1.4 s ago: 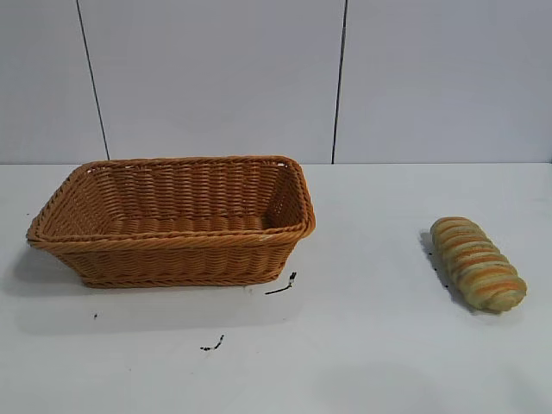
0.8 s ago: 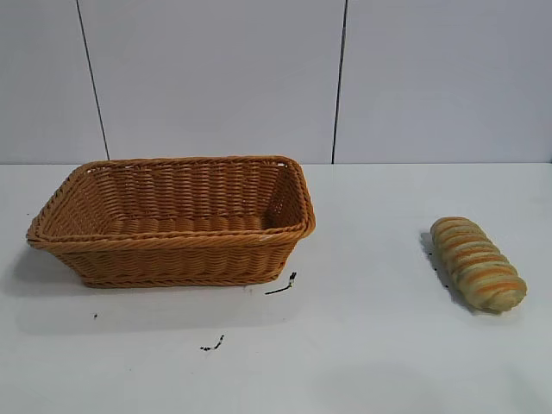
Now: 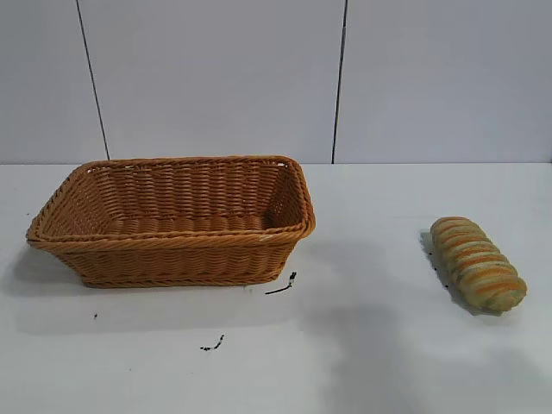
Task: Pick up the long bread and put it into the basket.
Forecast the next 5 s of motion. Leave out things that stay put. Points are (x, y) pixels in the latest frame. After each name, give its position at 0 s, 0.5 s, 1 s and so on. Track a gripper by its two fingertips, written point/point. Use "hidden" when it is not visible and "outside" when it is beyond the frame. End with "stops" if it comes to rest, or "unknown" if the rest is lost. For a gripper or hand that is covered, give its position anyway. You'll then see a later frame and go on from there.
long striped bread: (477, 263) (477, 263) (477, 263) (477, 263) (475, 265) (471, 188) (466, 111) (366, 74) (222, 119) (168, 164) (161, 191)
black robot gripper: outside (506, 193)/(550, 189) (444, 211)/(525, 206) (427, 261)/(504, 255) (438, 271)/(498, 262) (440, 194)/(490, 184) (441, 118)/(483, 106) (347, 83)/(380, 71) (210, 133)/(231, 119) (171, 182)/(180, 164) (167, 184)/(176, 165)

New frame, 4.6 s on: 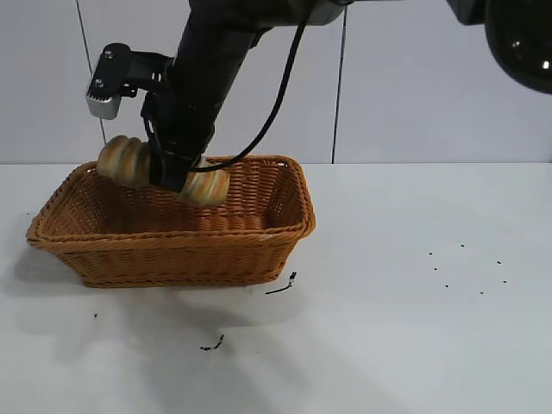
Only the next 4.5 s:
long striped bread: (162, 172) (161, 196) (159, 221) (159, 235) stops
black robot gripper: (169, 191)/(176, 172) (166, 182)/(176, 163) (164, 172)/(176, 155) (198, 154)/(222, 139) (281, 125)/(327, 115) (360, 103)/(425, 97) (423, 105)/(491, 102) (448, 97)/(524, 95) outside outside

